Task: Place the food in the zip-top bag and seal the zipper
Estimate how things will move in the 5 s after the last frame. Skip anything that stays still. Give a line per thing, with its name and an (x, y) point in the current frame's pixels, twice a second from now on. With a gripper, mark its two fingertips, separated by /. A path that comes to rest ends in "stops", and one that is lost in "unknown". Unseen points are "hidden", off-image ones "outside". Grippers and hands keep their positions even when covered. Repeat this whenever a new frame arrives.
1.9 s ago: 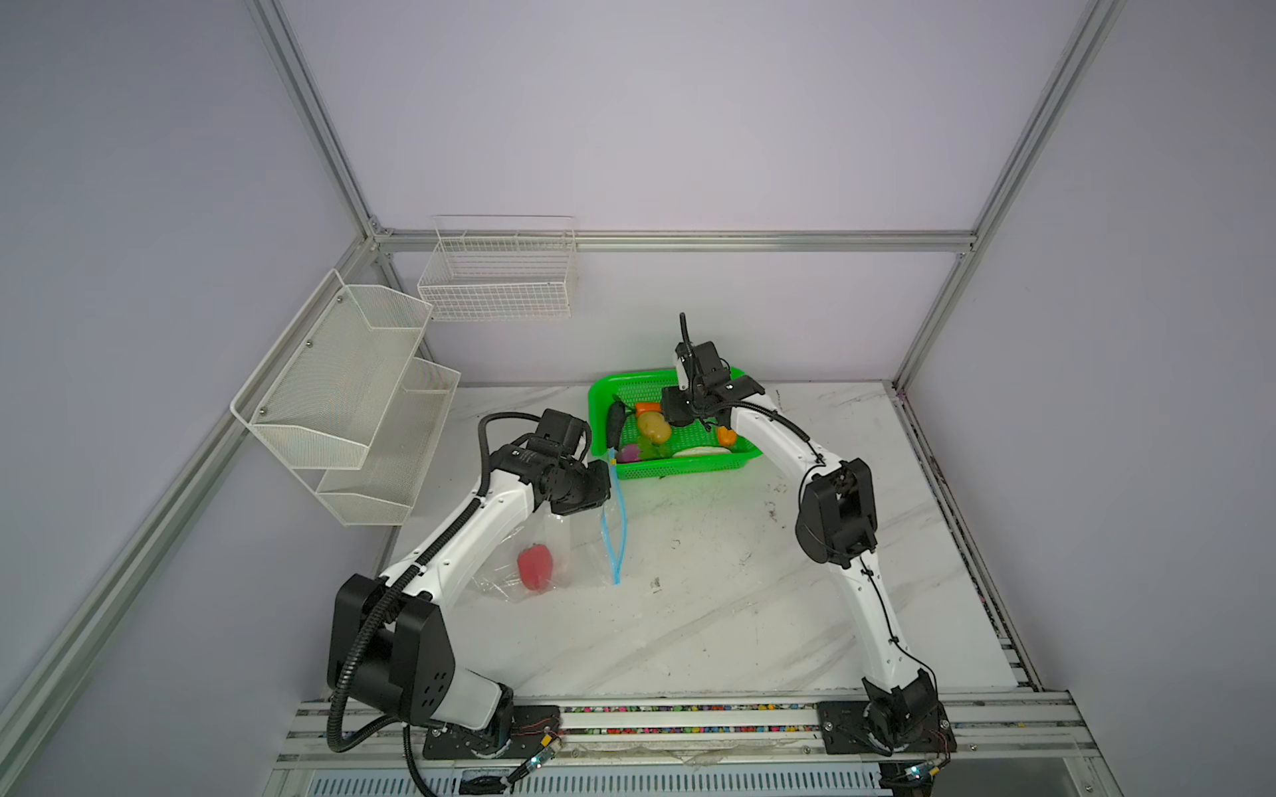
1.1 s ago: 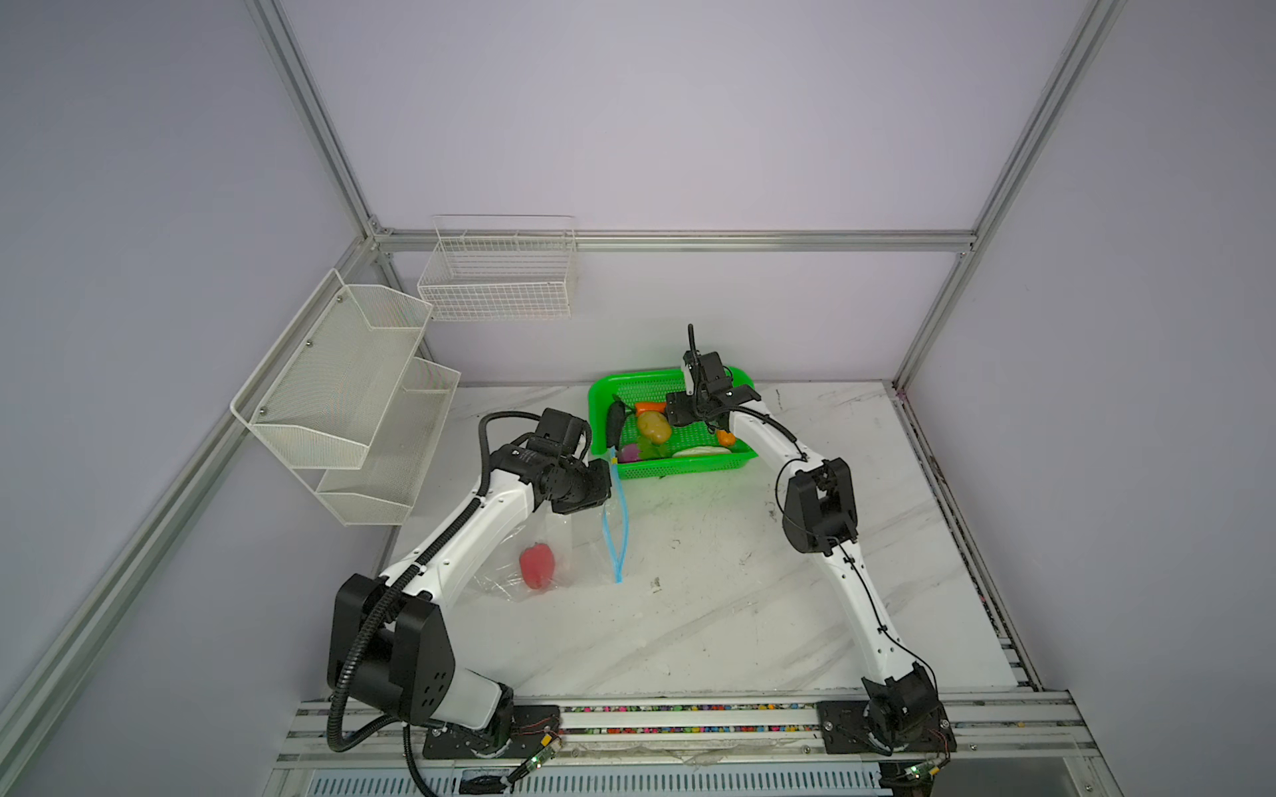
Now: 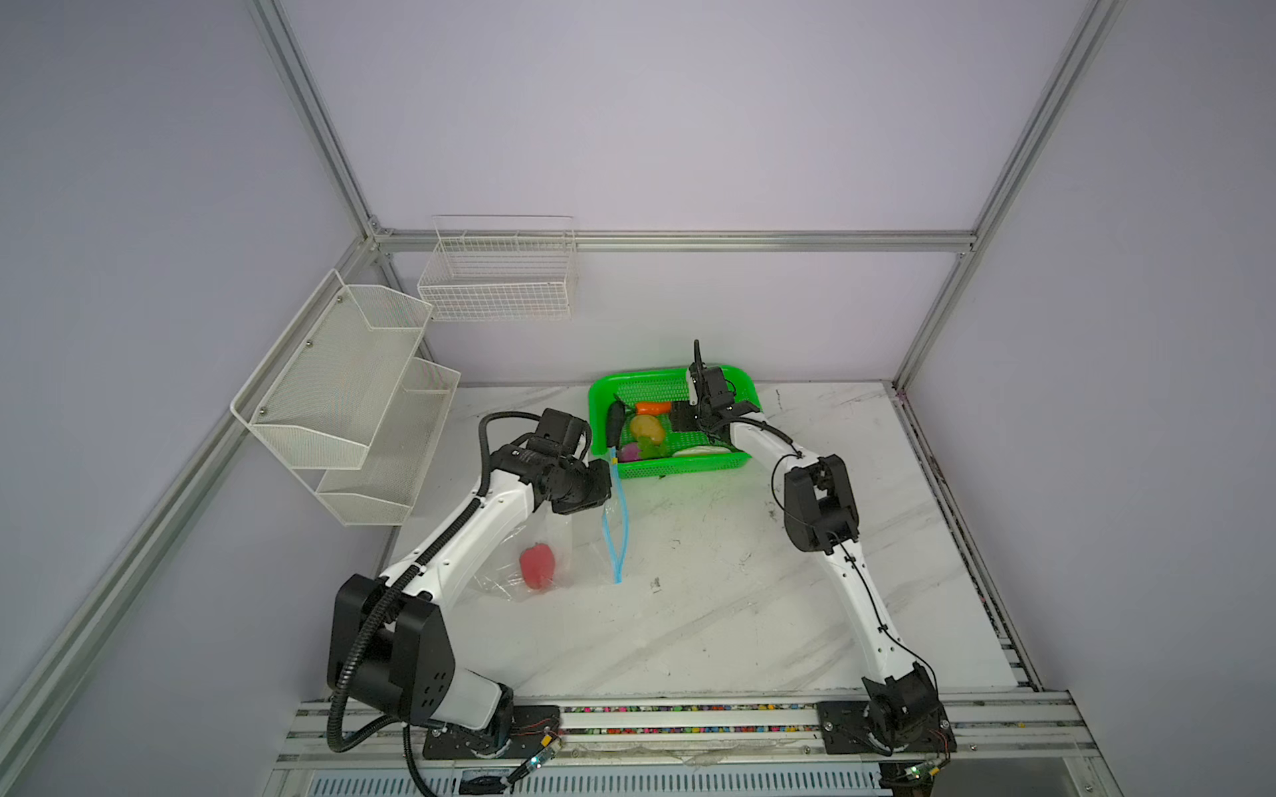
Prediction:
red round fruit: (536, 566) (541, 563) (545, 562) (549, 561) (556, 558) (558, 558) (558, 558) (562, 556) (559, 558) (555, 555) (551, 548)
dark avocado: (684, 416) (691, 410) (688, 432) (670, 475) (655, 499) (642, 498) (630, 510) (632, 517) (630, 521) (620, 527) (583, 541)
robot's right gripper: (671, 414)/(698, 412) (674, 402)/(700, 401) (685, 417)/(711, 415) (644, 496)/(665, 489) (639, 504)/(658, 497) (625, 501)/(641, 493) (616, 514)/(632, 507) (614, 523)/(630, 516) stops

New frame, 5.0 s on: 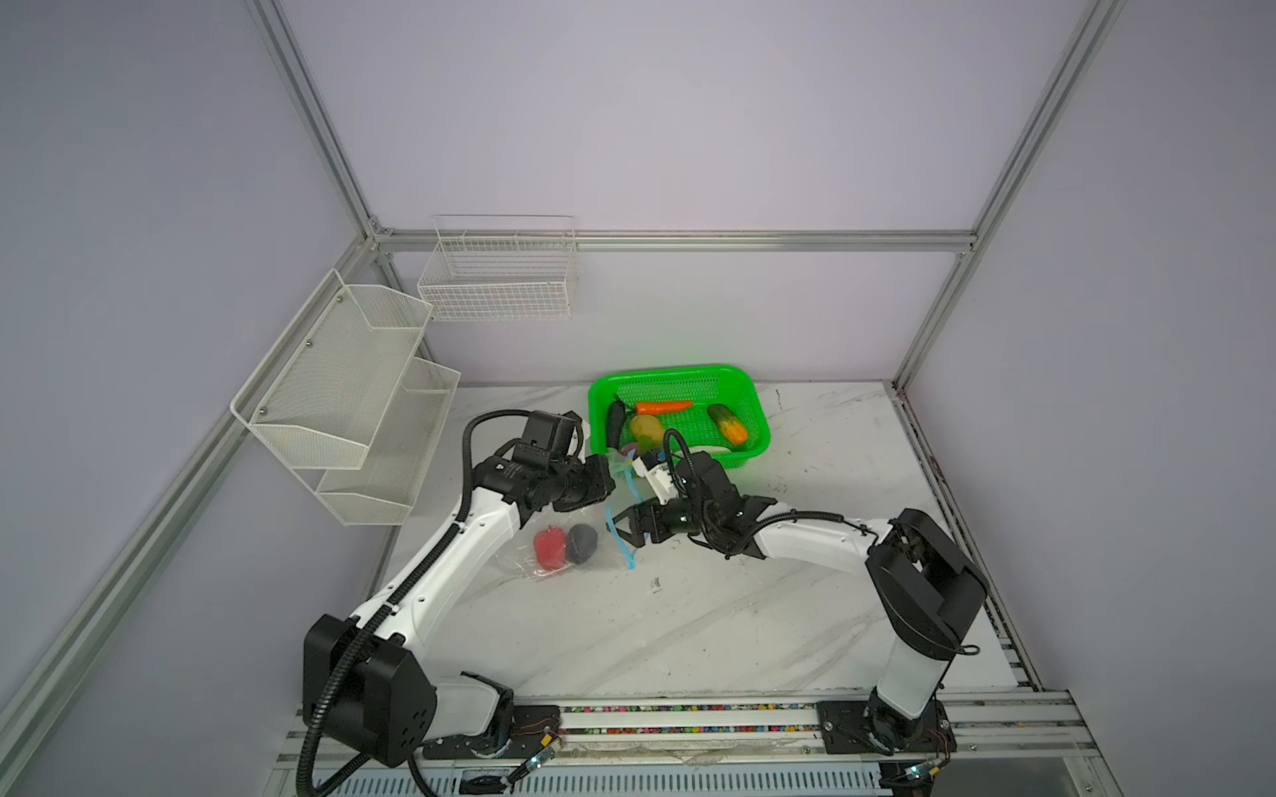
robot's right gripper: (608, 527)/(635, 514) (637, 495)/(666, 483) (668, 456)/(699, 447) (668, 450)/(700, 442) (669, 435)/(702, 428) (675, 431)/(709, 424) (684, 419)/(718, 412) (674, 416)/(705, 409) (709, 410)/(740, 404) (711, 429)/(740, 423) (713, 426)/(736, 422)

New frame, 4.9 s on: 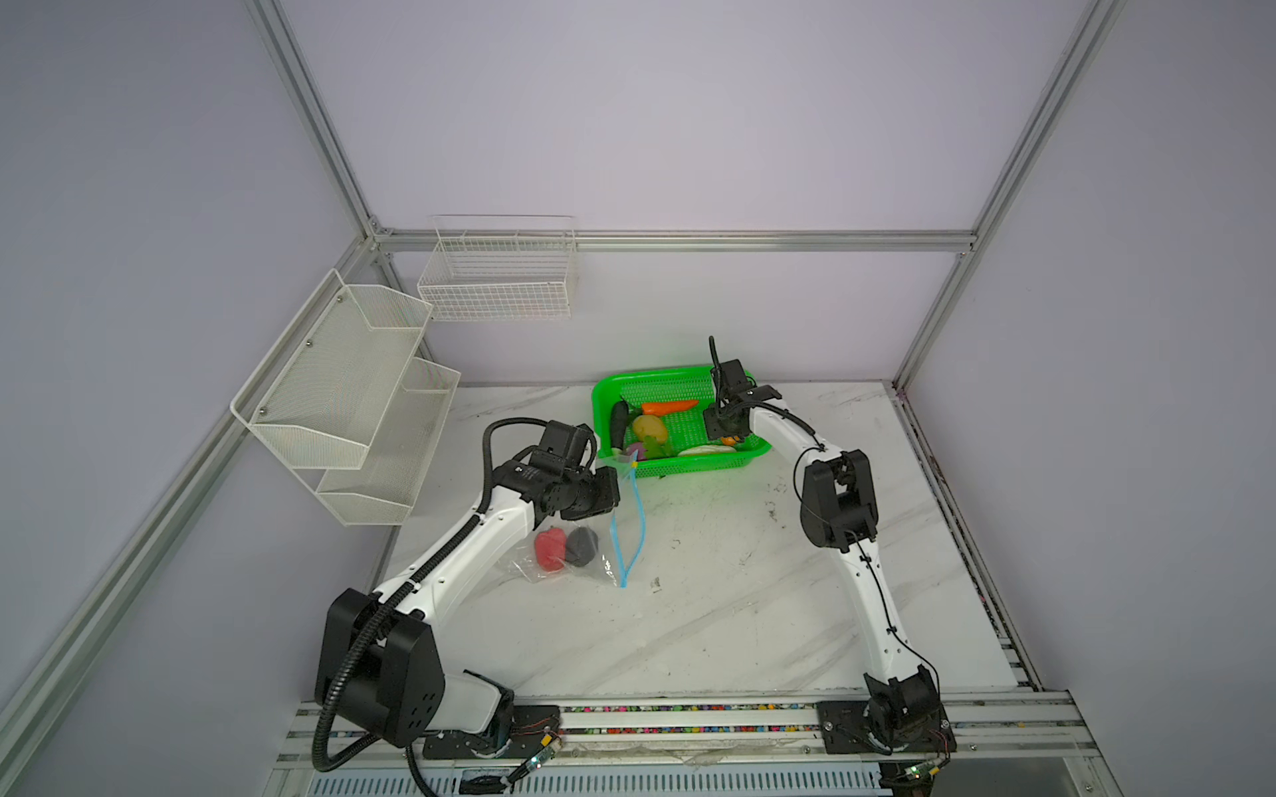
orange and green mango: (726, 424) (726, 424) (726, 424) (726, 424) (725, 421) (722, 406) (694, 454) (662, 512) (651, 512) (641, 512) (632, 513)
robot's right gripper: (712, 427)/(736, 422) (713, 408)/(735, 405) (711, 407)/(738, 404) (713, 421)/(732, 419) (714, 418)/(732, 416) (712, 403)/(729, 403) (685, 451)/(701, 451) (652, 510)/(666, 509) (633, 510)/(646, 510) (628, 507)/(642, 507) (617, 504)/(633, 505)

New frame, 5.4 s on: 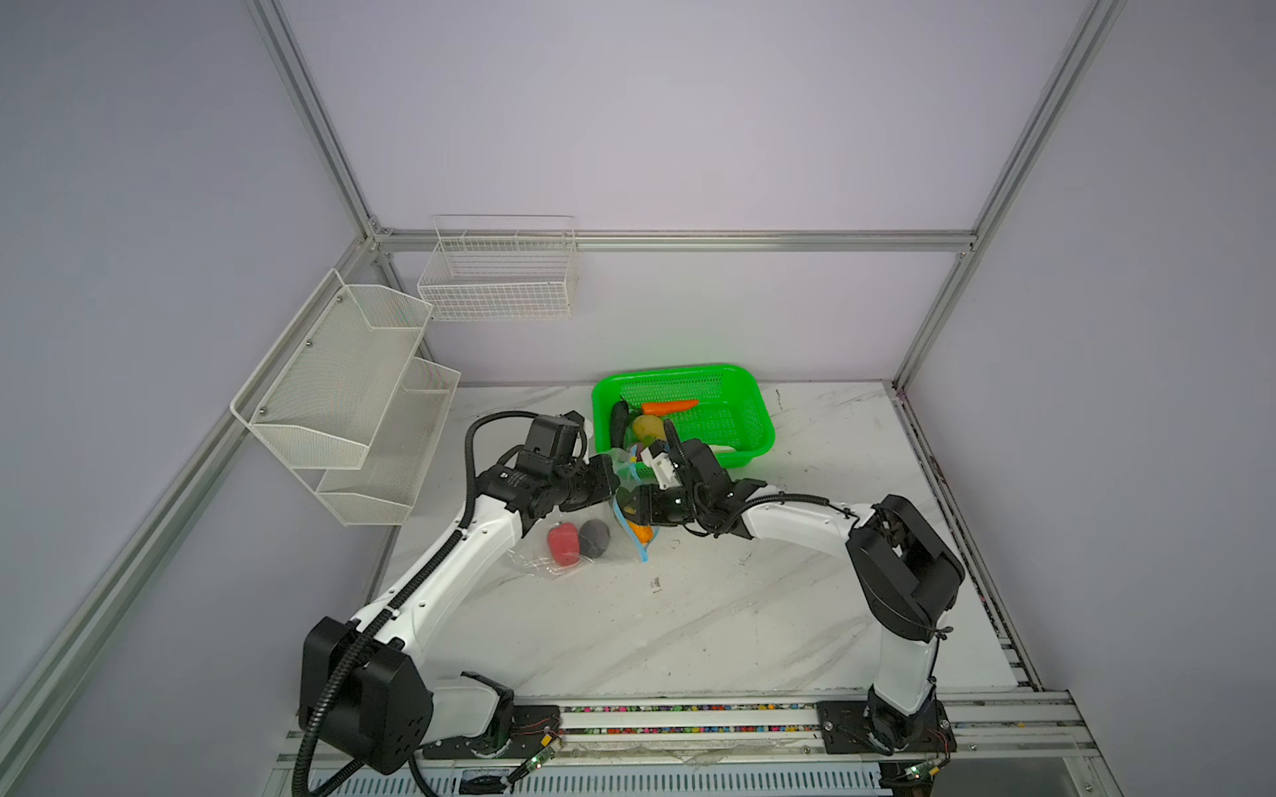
robot's right gripper: (618, 510)/(635, 512) (616, 514)/(637, 515) (611, 513)/(630, 514) (644, 452)/(665, 454) (672, 408)/(694, 405) (665, 417)/(685, 410) (652, 406)/(674, 400) (653, 403)/(676, 399) (659, 411)/(681, 406) (667, 403)/(693, 395) (670, 401)/(697, 394)

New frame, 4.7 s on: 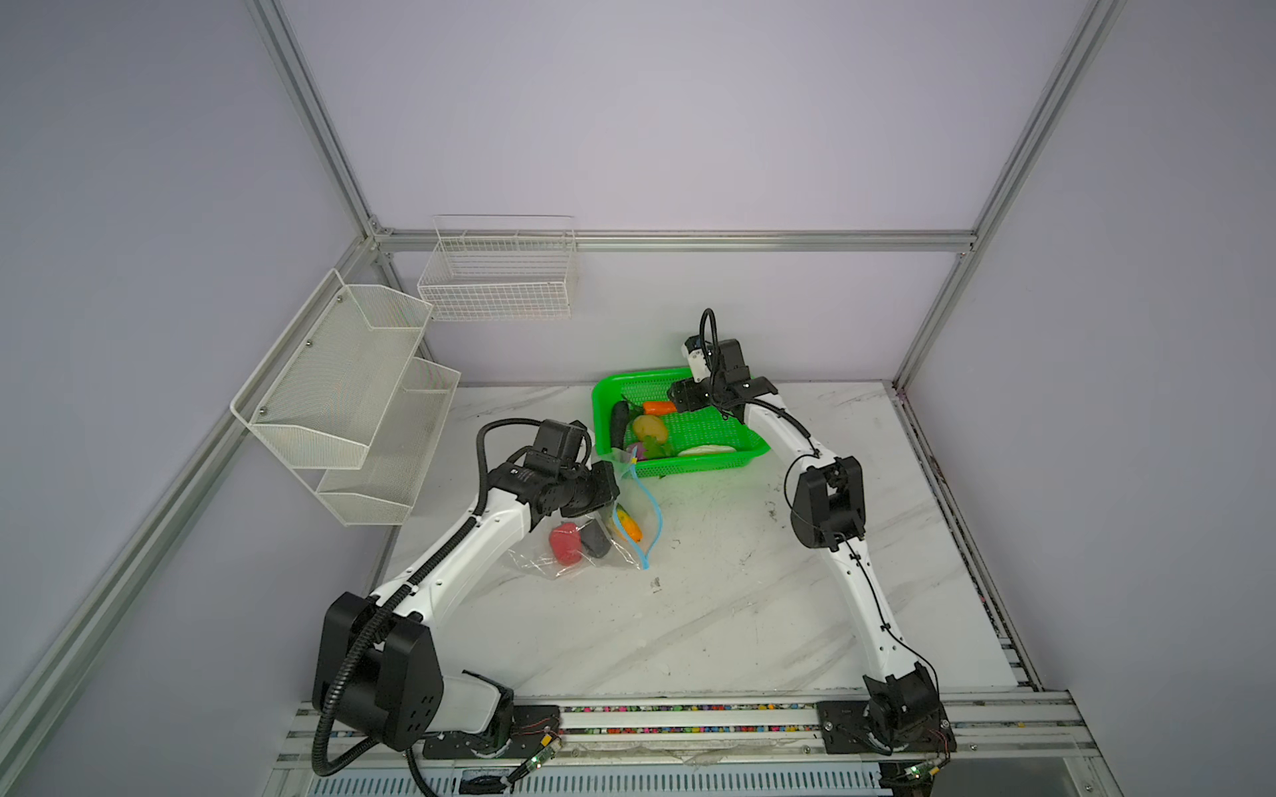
robot's right gripper: (669, 393)/(696, 385) (669, 404)/(697, 398) (665, 410)/(690, 404) (662, 426)/(679, 420) (655, 420)/(668, 412) (645, 405)/(661, 395) (634, 434)/(654, 422) (630, 432)/(651, 421) (630, 437)/(649, 427) (632, 425)/(651, 415) (641, 402)/(663, 393)

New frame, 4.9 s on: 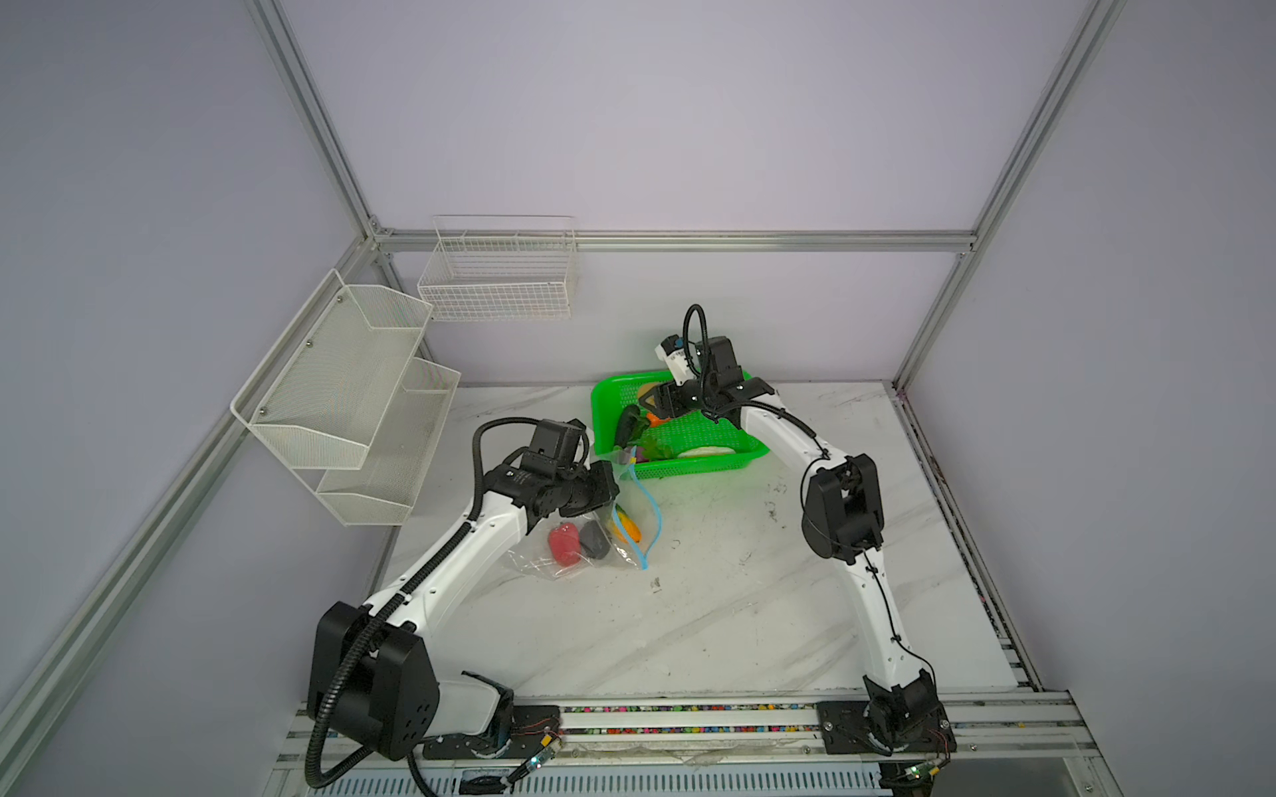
orange and green mango: (624, 520) (624, 520) (620, 522) (614, 524) (611, 524) (610, 524) (610, 523) (612, 521) (612, 518) (612, 515) (595, 498)
yellow-brown potato: (654, 398) (670, 432) (649, 489) (633, 504) (625, 516) (616, 530) (607, 541) stops
robot's right gripper: (639, 401)/(660, 392) (658, 436)/(681, 428) (636, 494)/(657, 482) (617, 513)/(638, 502) (608, 518)/(627, 509) (602, 522)/(621, 513) (603, 516)/(627, 504) (653, 516)/(676, 518) (651, 510)/(661, 513) (641, 506)/(643, 506) (619, 482)/(621, 482)

